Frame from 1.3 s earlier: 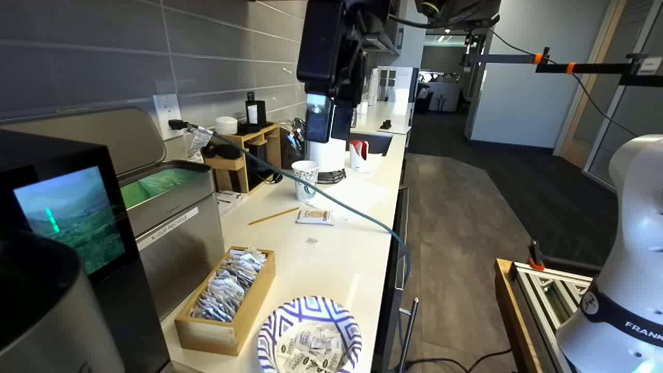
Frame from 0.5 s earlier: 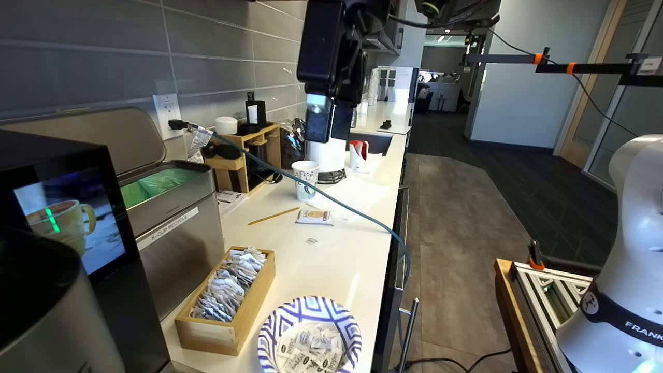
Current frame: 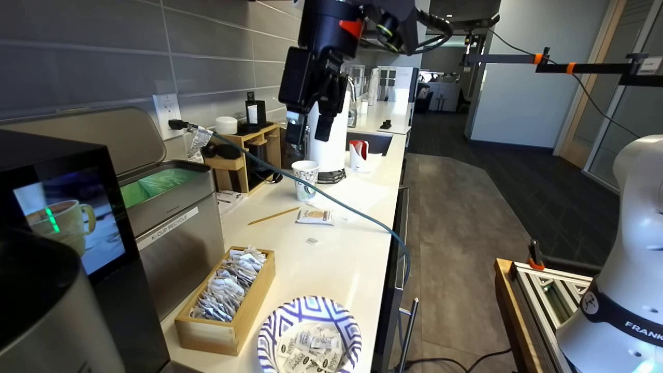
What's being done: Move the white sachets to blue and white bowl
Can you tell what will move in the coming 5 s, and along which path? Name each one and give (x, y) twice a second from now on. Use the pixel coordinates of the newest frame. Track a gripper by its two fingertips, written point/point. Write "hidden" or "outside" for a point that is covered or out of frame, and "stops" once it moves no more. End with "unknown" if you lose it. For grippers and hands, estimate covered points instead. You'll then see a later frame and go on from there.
gripper: (320, 140)/(295, 144) (322, 144)/(301, 152) (328, 139)/(310, 151) (350, 160)/(335, 175) (356, 196)/(338, 210) (355, 201)/(336, 215) (347, 219)/(328, 233) (329, 230)/(312, 249) (324, 228)/(308, 248) (325, 228)/(310, 252) (322, 225)/(306, 248)

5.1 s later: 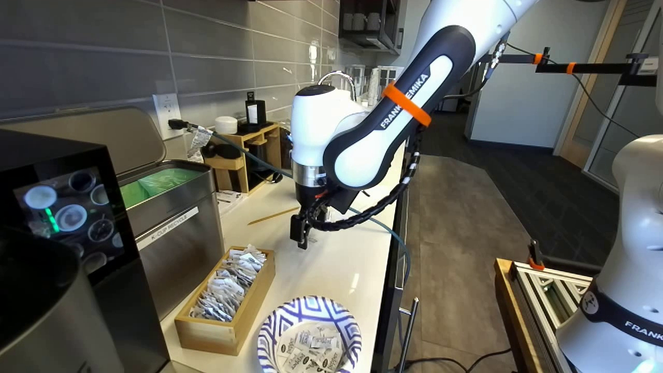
small white sachet: (312, 240) (312, 240) (312, 240) (313, 237) (320, 248) (327, 262) (336, 305) (341, 346) (301, 353) stops
gripper: (320, 224)/(304, 247) (321, 229)/(303, 250) (324, 232)/(309, 246) (322, 234)/(317, 239) (319, 240)/(318, 241) (334, 262)/(334, 263) (367, 301)/(368, 302) (349, 343)/(350, 344) (302, 328)/(308, 342) (277, 262)/(284, 292) (263, 201)/(259, 228)

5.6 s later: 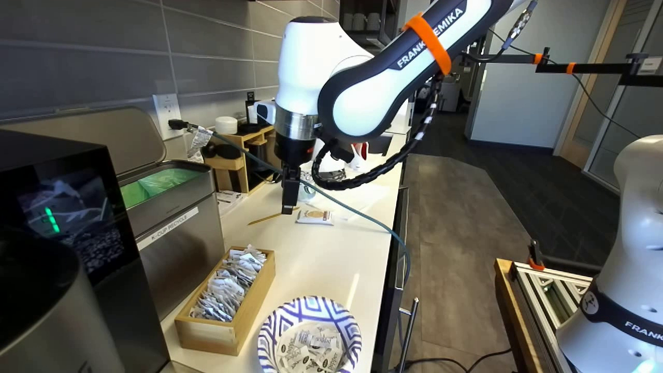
gripper: (287, 186)/(287, 212) (295, 199)/(307, 219) (296, 213)/(309, 232) (297, 213)/(310, 232) (292, 225)/(308, 243) (284, 235)/(303, 252) (276, 243)/(300, 261) (261, 244)/(285, 262) (260, 241)/(285, 256) (262, 249)/(278, 258) (268, 252)/(270, 253)

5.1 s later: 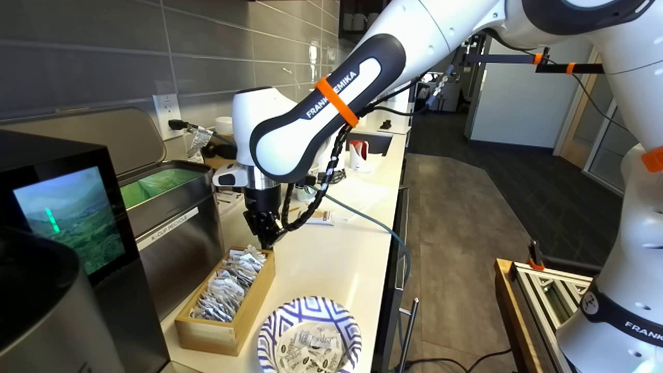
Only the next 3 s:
small white sachet: hidden (263, 238) (284, 216) (331, 242) (354, 302) (318, 333) (308, 341)
gripper: (269, 252)/(269, 253) (265, 238)/(266, 238) (284, 213)/(285, 213) (337, 242)/(338, 242) (361, 303)/(363, 304) (324, 333)/(326, 334) (286, 315)/(307, 331)

